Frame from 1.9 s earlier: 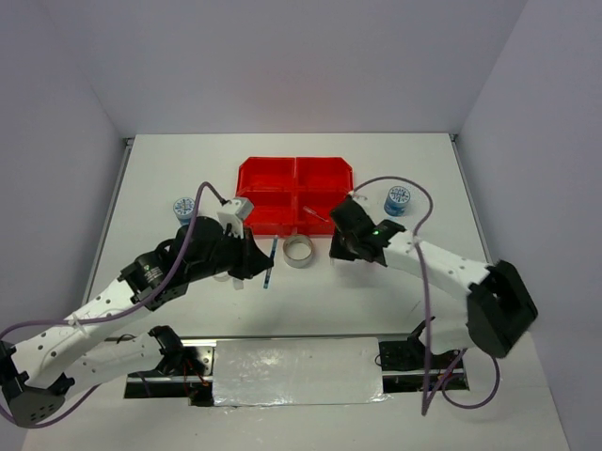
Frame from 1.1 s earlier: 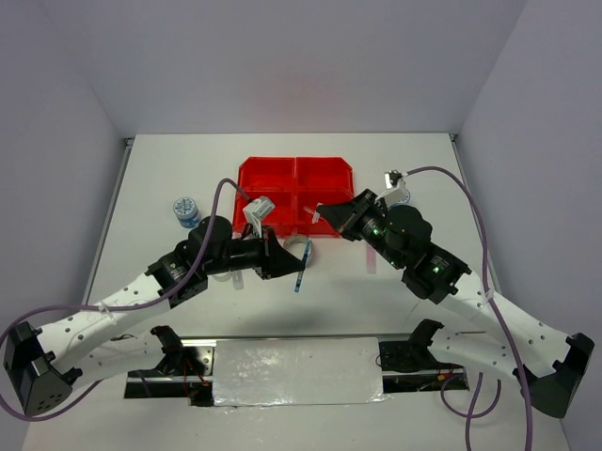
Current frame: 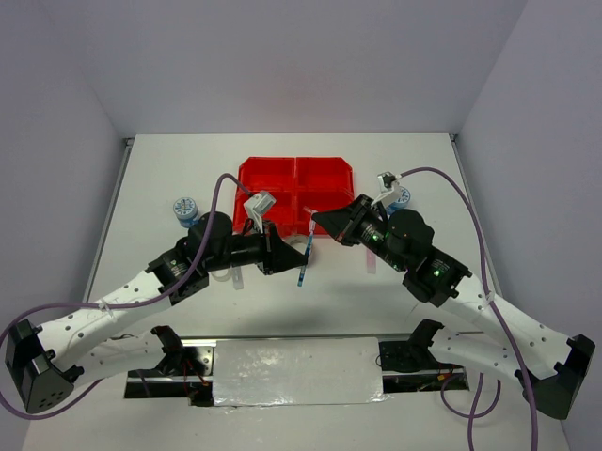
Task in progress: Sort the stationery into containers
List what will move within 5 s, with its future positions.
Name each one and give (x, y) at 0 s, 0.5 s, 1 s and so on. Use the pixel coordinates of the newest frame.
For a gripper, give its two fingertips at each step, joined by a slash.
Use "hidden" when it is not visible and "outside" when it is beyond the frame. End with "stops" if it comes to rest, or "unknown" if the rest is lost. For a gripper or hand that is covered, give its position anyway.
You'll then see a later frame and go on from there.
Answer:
blue pen: (306, 259) (305, 257) (302, 257) (300, 255) (298, 252) (298, 251) (298, 248) (295, 246) (295, 237) (295, 231) (293, 230)
clear pen cap: (312, 222) (311, 224) (308, 225) (307, 225) (305, 223) (305, 224) (305, 223) (302, 219) (301, 210) (300, 203) (298, 201)
robot's left gripper: (306, 259)/(306, 259) (304, 257)/(304, 257) (302, 257)/(302, 257) (300, 254)/(300, 254) (299, 251)/(299, 251) (298, 250)/(298, 250) (299, 247)/(299, 247) (296, 249)/(296, 249) (296, 236)/(296, 236) (297, 234)/(297, 234) (303, 235)/(305, 237)
robot's right gripper: (315, 214)/(315, 214) (314, 215)/(314, 215) (310, 217)/(310, 217) (310, 218)/(310, 218) (307, 215)/(307, 215) (308, 215)/(308, 215) (308, 214)/(308, 214) (301, 217)/(301, 217) (294, 223)/(298, 222) (297, 220)/(297, 220) (292, 220)/(292, 220)

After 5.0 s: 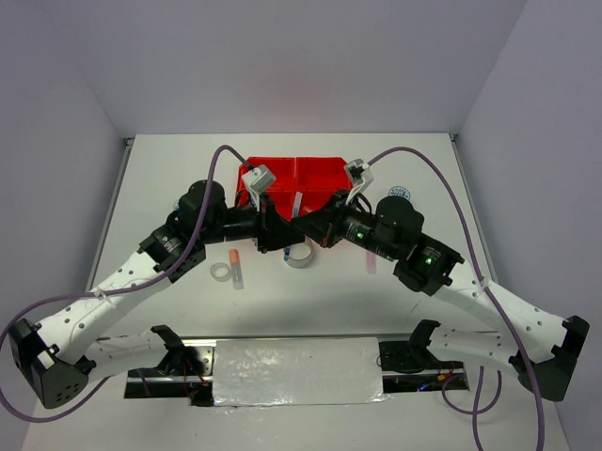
blue pen: (293, 229) (293, 233) (293, 235) (294, 236) (292, 236) (285, 236) (277, 234) (271, 237) (267, 226) (271, 233) (274, 241)
clear pen cap: (298, 201) (301, 205) (302, 206) (302, 207) (300, 209) (295, 211) (281, 207) (272, 209) (263, 200) (268, 206) (277, 217)
robot's left gripper: (304, 235)/(305, 237) (304, 239)/(306, 241) (306, 241)/(307, 243) (306, 242)/(307, 244) (304, 242)/(305, 245) (293, 244)/(294, 246) (281, 240)/(282, 241) (281, 242)/(282, 244) (279, 232)/(280, 234) (284, 238)/(284, 240) (285, 240)/(286, 242)
robot's right gripper: (292, 219)/(292, 219) (293, 215)/(307, 207) (292, 210)/(303, 203) (293, 205)/(300, 201) (295, 205)/(296, 205) (288, 213)/(290, 212) (265, 210)/(266, 210) (265, 218)/(270, 216) (270, 220)/(282, 213) (260, 203)/(269, 197) (266, 204)/(267, 204)

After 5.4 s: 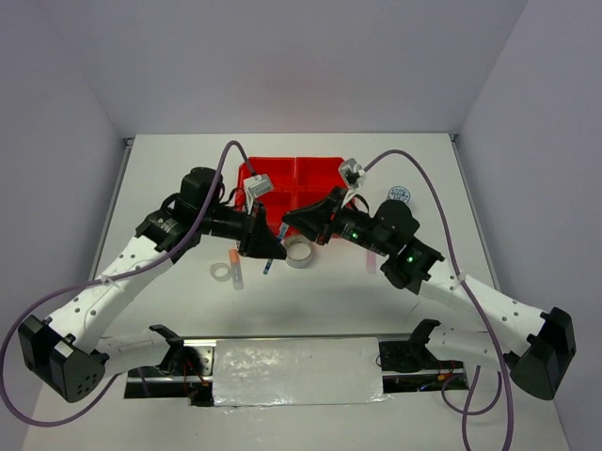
blue pen: (276, 248) (276, 235) (274, 231) (272, 229) (269, 226) (299, 206) (314, 203) (319, 212) stops
clear pen cap: (285, 226) (283, 211) (277, 204) (275, 202) (270, 198) (294, 184) (302, 189) (305, 204) (308, 210) stops
robot's left gripper: (285, 250)/(286, 251) (287, 241)/(287, 243) (284, 240)/(284, 242) (284, 235)/(284, 238) (284, 233)/(285, 235) (260, 215)/(282, 224) (232, 239)/(259, 245) (226, 245)/(255, 249) (212, 251)/(243, 250) (207, 253)/(239, 251) (212, 255)/(243, 254)
robot's right gripper: (282, 219)/(283, 218) (280, 206)/(281, 205) (268, 211)/(276, 204) (269, 220)/(275, 215) (265, 215)/(266, 214) (297, 190)/(298, 190) (319, 197)/(320, 196) (308, 208)/(315, 198) (323, 183)/(344, 176) (363, 241)/(386, 243) (364, 254)/(378, 255)

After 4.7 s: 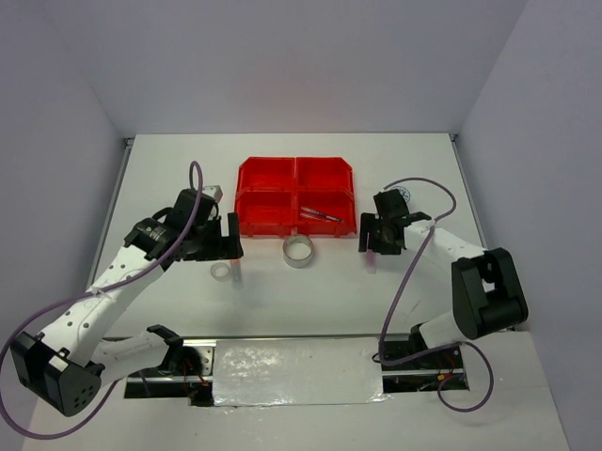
pink highlighter: (371, 254) (372, 254) (362, 228) (338, 168) (329, 163) (322, 177) stops
blue highlighter: hidden hidden hidden (393, 236) (393, 236) (393, 236) (393, 236) (392, 236) (388, 236) (359, 212) (313, 161)
robot's left gripper: (209, 254)/(241, 252) (211, 256)/(243, 254) (213, 256)/(244, 255) (211, 252)/(242, 252) (208, 252)/(240, 252) (210, 251)/(241, 252) (204, 248)/(236, 249) (213, 249)/(244, 250) (211, 247)/(242, 249) (211, 247)/(242, 248) (204, 238)/(236, 237)
robot's right gripper: (361, 250)/(382, 252) (370, 254)/(378, 255) (368, 246)/(376, 247) (329, 161)/(336, 161) (324, 162)/(329, 167) (315, 156)/(330, 173) (356, 186)/(380, 193) (383, 239)/(406, 242) (385, 235)/(393, 236) (364, 192)/(370, 196) (313, 158)/(317, 164)

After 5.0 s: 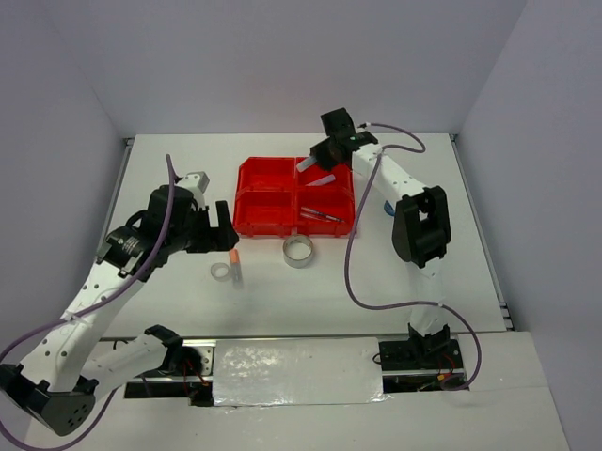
blue highlighter: (313, 160) (319, 177) hidden hidden hidden hidden hidden hidden hidden hidden hidden
orange highlighter: (236, 269) (236, 269) hidden hidden hidden (255, 241) (312, 167) (322, 165) (320, 174) (319, 179) (319, 179)
robot's left gripper: (205, 238)/(237, 237) (198, 239)/(231, 238) (168, 238)/(204, 228) (142, 227)/(178, 212) (153, 233)/(190, 222) (154, 233)/(191, 223) (172, 236)/(208, 228) (172, 240)/(208, 233) (167, 223)/(202, 211) (163, 197)/(191, 184) (172, 215)/(196, 204)
robot's right gripper: (313, 156)/(317, 162) (319, 157)/(332, 181) (270, 166)/(301, 176) (236, 273)/(256, 267) (239, 277)/(254, 272) (255, 257)/(261, 256) (316, 161)/(320, 167) (320, 160)/(324, 171) (311, 148)/(330, 170) (334, 187)/(362, 194) (337, 218)/(365, 220)

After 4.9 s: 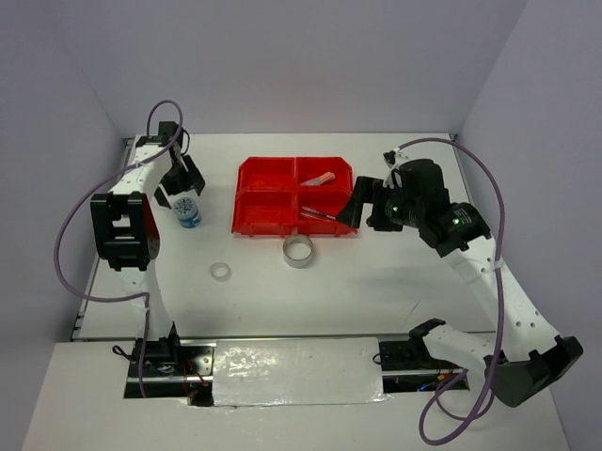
blue jar with patterned lid: (186, 212) (186, 211) (239, 176) (273, 158) (272, 170) (273, 174) (275, 176) stops
robot's left gripper: (170, 207)/(196, 195) (175, 216)/(196, 206) (239, 142)/(261, 136) (266, 159)/(287, 159) (260, 174)/(282, 174) (265, 175)/(286, 175) (267, 175)/(293, 175) (281, 141)/(310, 141) (247, 186)/(279, 188) (230, 203)/(263, 207) (230, 203)/(263, 207)
robot's right gripper: (338, 218)/(366, 220) (335, 213)/(363, 215) (336, 210)/(366, 211) (342, 213)/(372, 213) (344, 215)/(374, 214) (342, 213)/(373, 212) (344, 212)/(375, 212) (389, 204)/(420, 217) (390, 208)/(418, 216) (385, 193)/(411, 197) (389, 199)/(409, 203)

